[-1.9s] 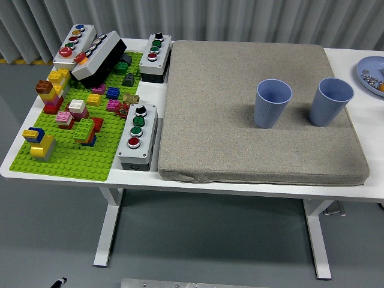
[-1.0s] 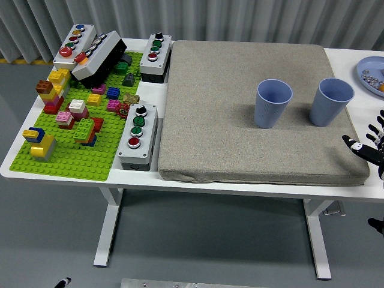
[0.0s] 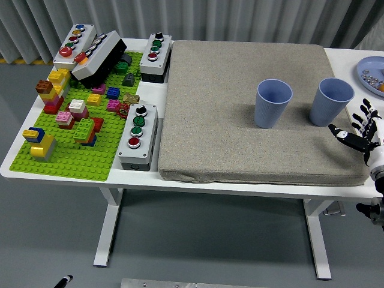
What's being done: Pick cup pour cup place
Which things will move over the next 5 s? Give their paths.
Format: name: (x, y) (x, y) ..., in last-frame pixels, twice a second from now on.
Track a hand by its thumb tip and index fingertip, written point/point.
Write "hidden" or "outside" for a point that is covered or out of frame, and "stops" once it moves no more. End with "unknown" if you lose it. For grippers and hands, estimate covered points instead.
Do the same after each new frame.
blue ribbed plastic cup: (331, 101) (331, 101) (331, 101) (331, 101) (331, 101) (330, 101) (330, 103) (330, 94) (326, 81) (317, 76) (314, 74)
right robot hand: (330, 126)/(365, 100) (326, 119)/(359, 93) (323, 116)/(356, 91) (318, 112)/(352, 88) (316, 106)/(348, 81) (315, 105)/(347, 80) (318, 106)/(346, 86) (318, 98)/(346, 77) (312, 90)/(337, 60) (305, 90)/(324, 53) (302, 91)/(315, 51)

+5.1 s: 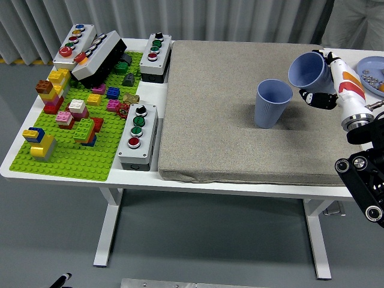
blue ribbed plastic cup: (313, 74) (313, 72) (310, 70) (308, 72) (303, 74) (306, 73) (309, 71) (311, 70) (313, 69) stops
right robot hand: (301, 91)/(313, 51) (302, 89)/(310, 48) (299, 89)/(305, 46) (298, 90)/(301, 48) (294, 92)/(294, 52) (297, 91)/(295, 50) stops

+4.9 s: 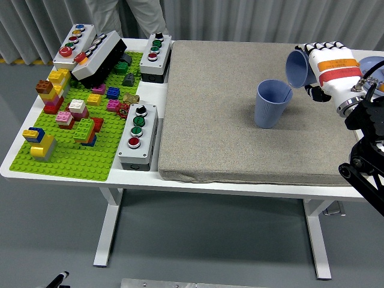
blue ribbed plastic cup: (313, 67) (313, 66) (322, 57) (361, 41) (353, 77) (335, 98) (328, 103) (324, 103) (320, 105) stops
right robot hand: (306, 86)/(296, 47) (306, 85)/(298, 46) (313, 75)/(319, 32) (345, 52)/(377, 20) (342, 79)/(376, 64) (323, 100)/(353, 84) (316, 107)/(345, 87) (313, 106)/(341, 86) (311, 105)/(338, 82) (311, 102)/(340, 78) (313, 98)/(343, 74)

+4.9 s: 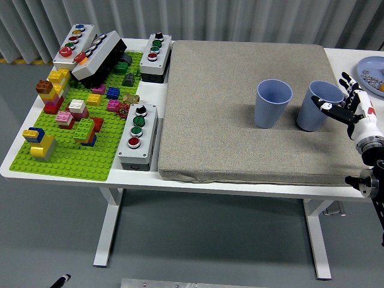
right robot hand: (313, 98)/(343, 74) (313, 98)/(344, 73) (310, 100)/(340, 73) (316, 91)/(347, 63) outside outside outside outside outside outside outside

